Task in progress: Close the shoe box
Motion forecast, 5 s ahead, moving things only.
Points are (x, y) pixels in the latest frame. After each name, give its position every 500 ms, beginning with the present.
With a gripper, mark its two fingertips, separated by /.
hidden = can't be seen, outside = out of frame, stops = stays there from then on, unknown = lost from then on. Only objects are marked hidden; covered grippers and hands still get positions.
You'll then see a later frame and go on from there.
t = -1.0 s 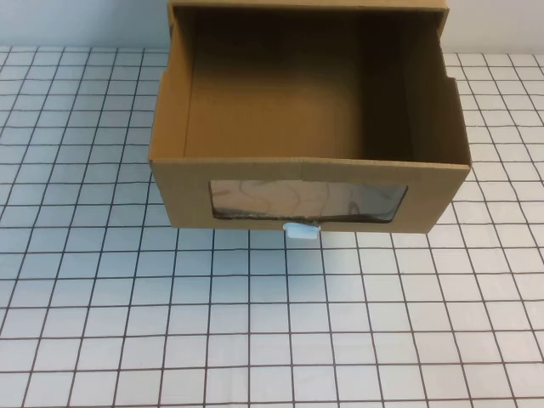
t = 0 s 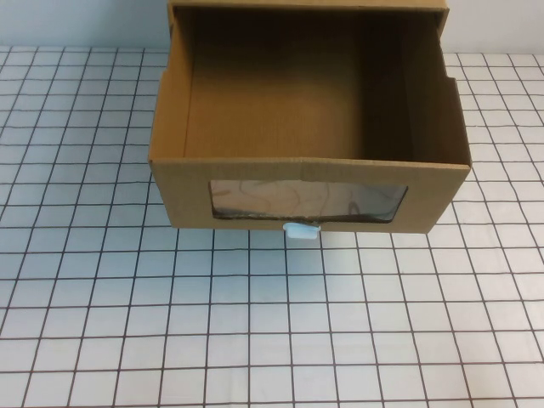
brown cardboard shoe box drawer: (309, 119) (309, 119) (309, 119) (309, 119) (309, 119) (309, 119) (309, 119) (309, 119) (310, 107) (310, 84) (308, 69)
robot's right gripper: outside outside outside outside outside outside (307, 319)/(307, 319) (270, 277)/(270, 277) (270, 200)/(270, 200) (287, 132)/(287, 132) (285, 110)/(285, 110)

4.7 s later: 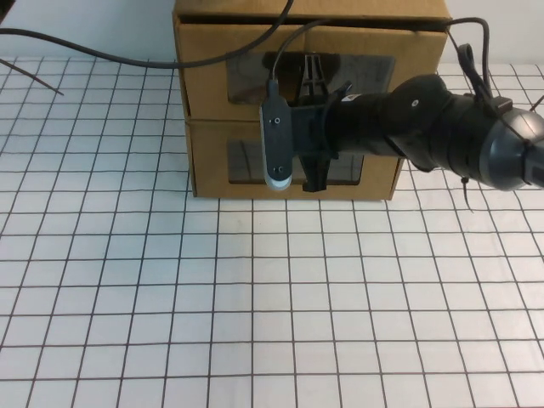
brown cardboard shoe box drawer: (309, 75) (307, 66) (306, 62) stops
robot's left gripper: outside outside outside outside outside (12, 166)/(12, 166) (22, 337)/(22, 337) (37, 354)/(37, 354) outside outside outside
robot's right gripper: (287, 128)/(287, 128) (281, 59)/(281, 59) (301, 60)/(301, 60) outside outside outside outside outside outside outside outside

